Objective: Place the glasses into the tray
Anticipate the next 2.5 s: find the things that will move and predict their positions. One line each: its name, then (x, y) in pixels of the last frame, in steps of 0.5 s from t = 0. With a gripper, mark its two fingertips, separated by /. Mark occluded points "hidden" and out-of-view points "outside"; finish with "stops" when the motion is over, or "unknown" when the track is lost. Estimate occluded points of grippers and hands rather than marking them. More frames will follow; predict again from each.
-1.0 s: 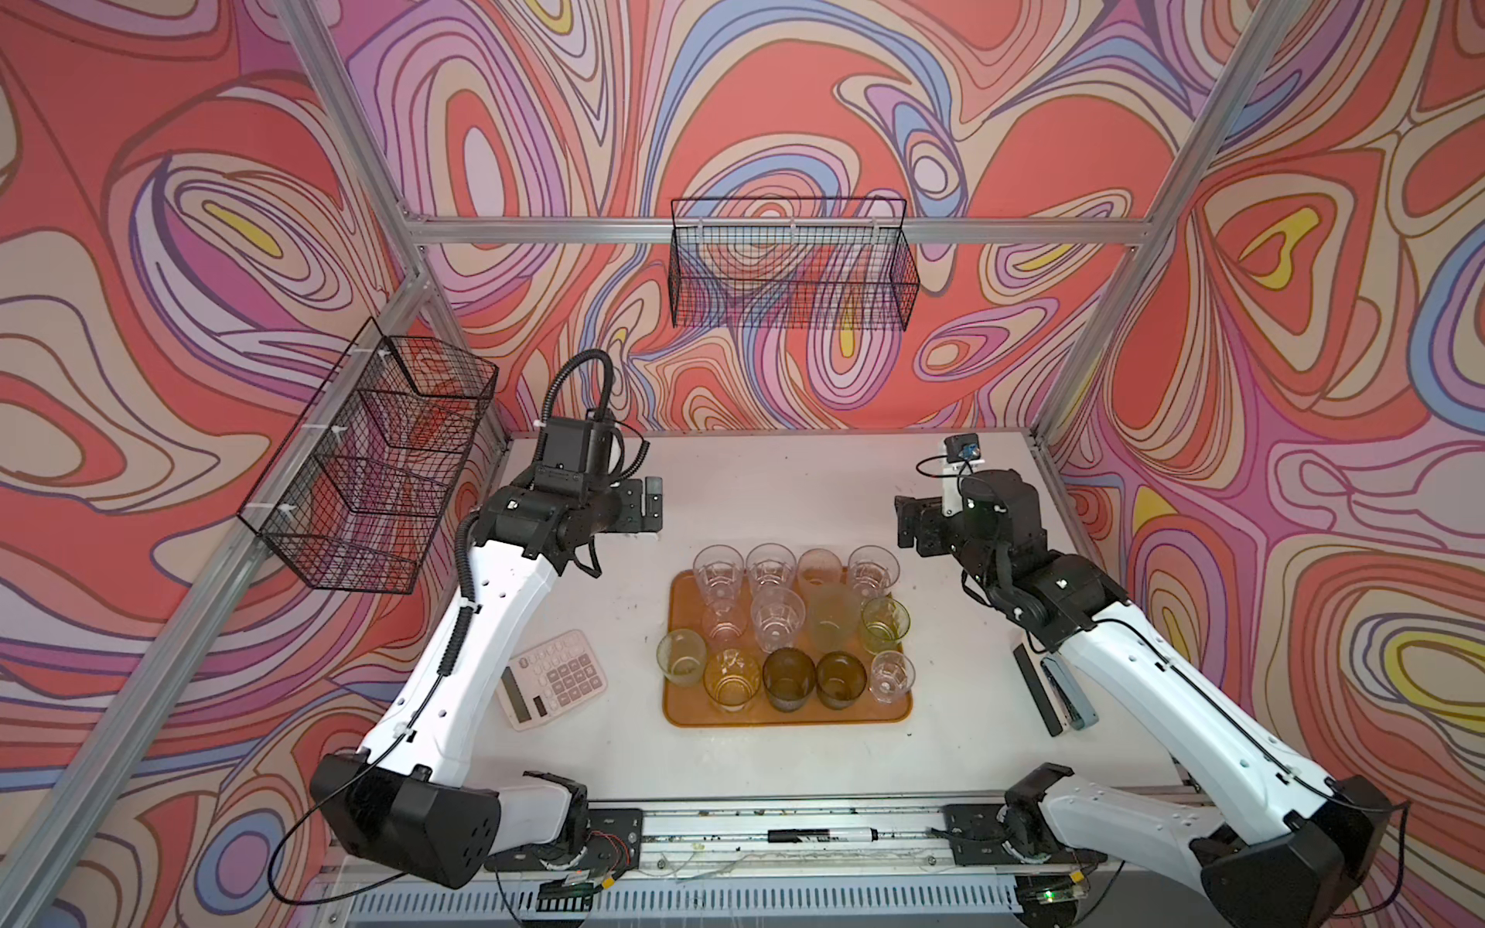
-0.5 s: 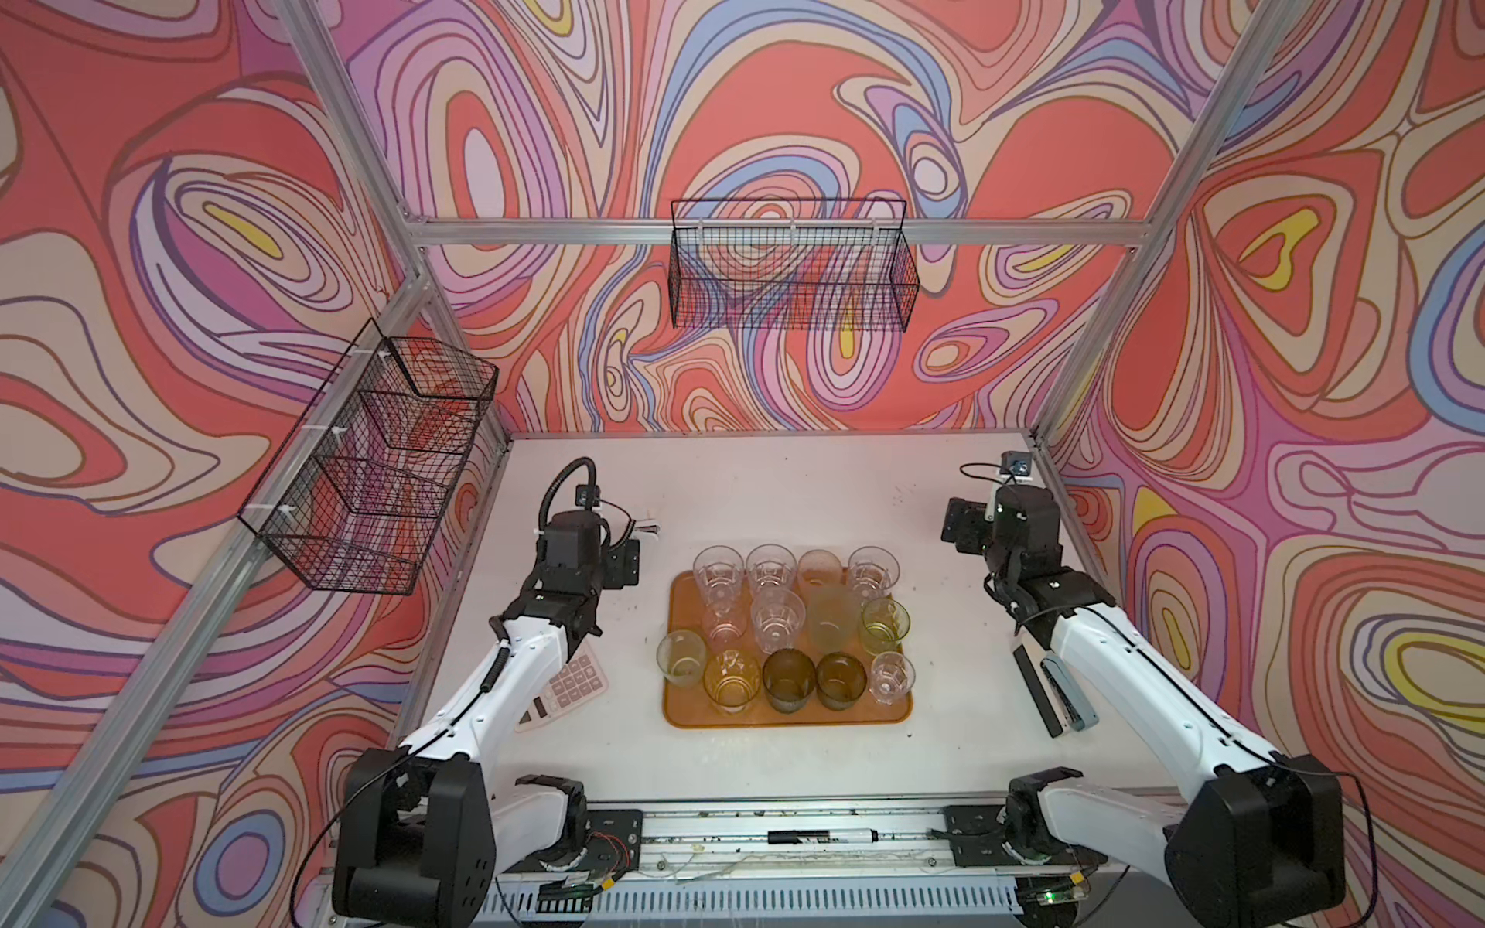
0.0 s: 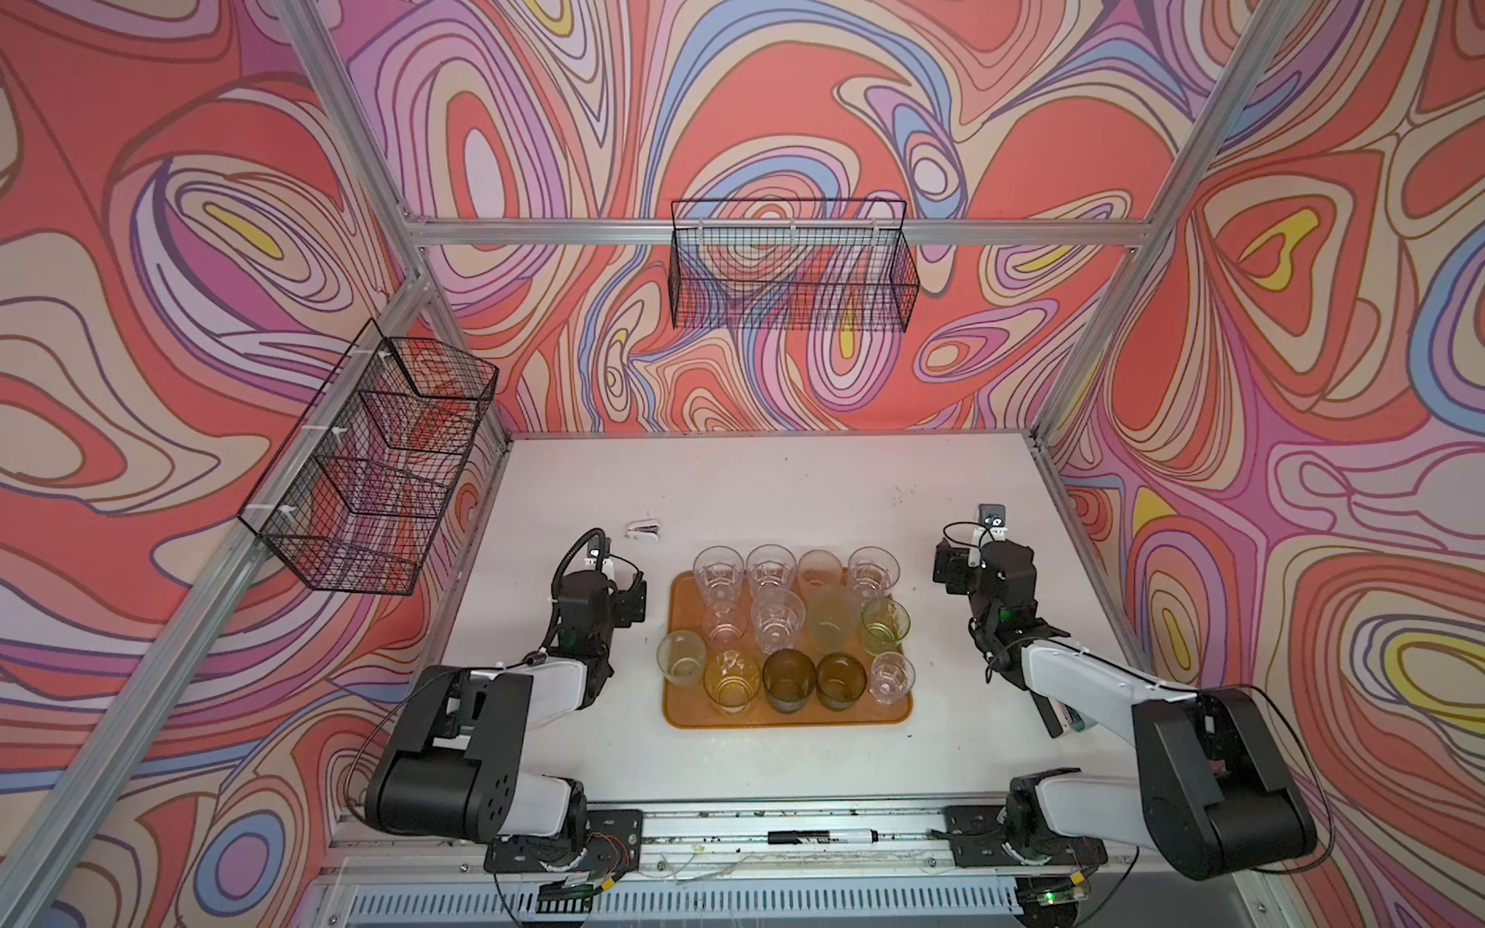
robot's left gripper: (578, 574)/(634, 577) (561, 572)/(617, 567) stops

